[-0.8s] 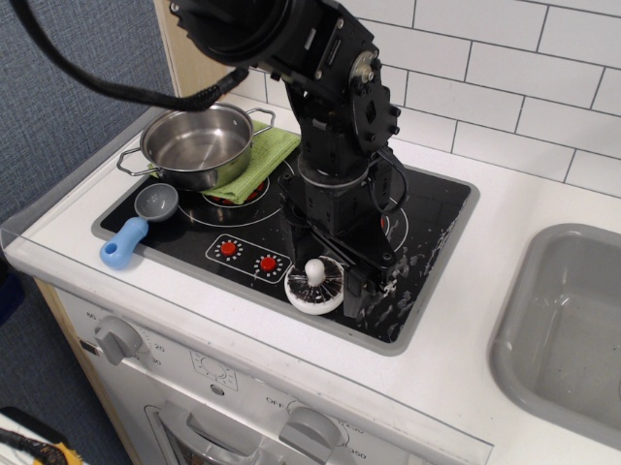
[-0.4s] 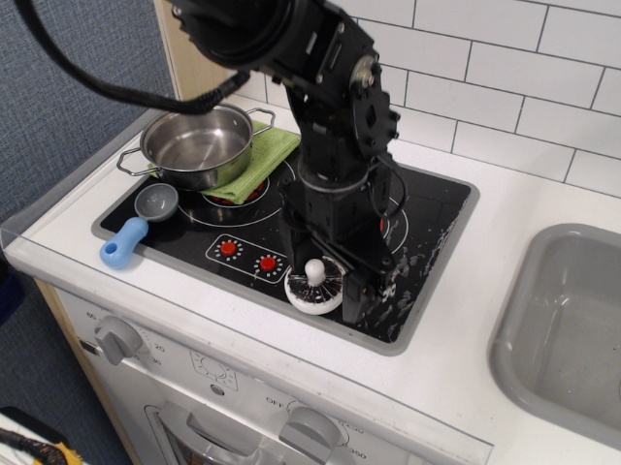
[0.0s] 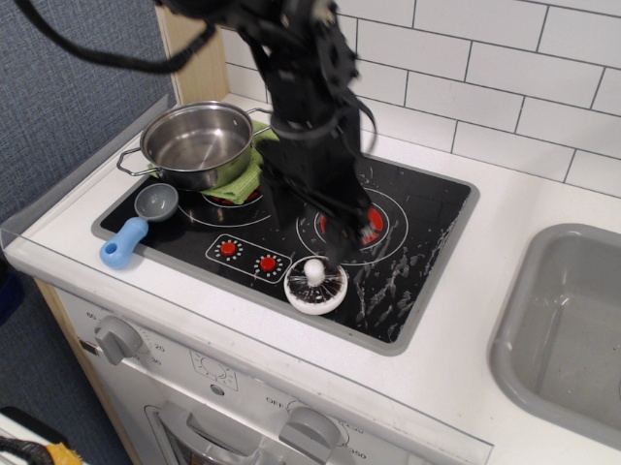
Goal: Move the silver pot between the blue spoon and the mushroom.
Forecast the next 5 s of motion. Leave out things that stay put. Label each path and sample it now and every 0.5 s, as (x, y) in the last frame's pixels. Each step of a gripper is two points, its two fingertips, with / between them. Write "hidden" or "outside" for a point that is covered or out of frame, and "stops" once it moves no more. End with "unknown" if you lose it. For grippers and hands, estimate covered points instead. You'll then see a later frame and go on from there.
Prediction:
silver pot: (198, 146) (198, 146) (198, 146) (198, 146) (196, 147) (193, 147) (204, 103) (238, 150) (209, 226) (193, 251) (199, 256)
black robot gripper: (282, 225)/(336, 264) (235, 178)/(287, 205) (195, 145)/(245, 170) (187, 147)/(236, 172) (200, 161)/(237, 181) (214, 173)/(235, 186) (226, 129)/(243, 139) (264, 175)/(279, 186) (238, 258)/(252, 270) (221, 289)/(234, 302) (210, 268)/(243, 294)

